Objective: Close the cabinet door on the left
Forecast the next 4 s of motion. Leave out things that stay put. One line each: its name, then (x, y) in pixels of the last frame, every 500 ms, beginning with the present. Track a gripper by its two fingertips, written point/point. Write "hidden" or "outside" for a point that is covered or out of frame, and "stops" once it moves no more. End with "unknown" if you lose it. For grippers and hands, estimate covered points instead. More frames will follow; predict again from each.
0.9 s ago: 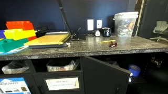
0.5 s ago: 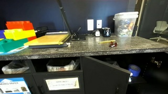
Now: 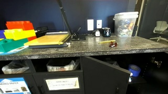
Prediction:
black cabinet door: (106, 79) (106, 79) (106, 79) (105, 79) (105, 78) (104, 77) (103, 76) stops
robot gripper: outside outside (130, 42)/(137, 45) (114, 50)/(130, 56) (100, 57)/(124, 66) (105, 59)/(127, 66) (111, 61)/(129, 66) (119, 65)/(139, 72) (123, 68)/(145, 75)

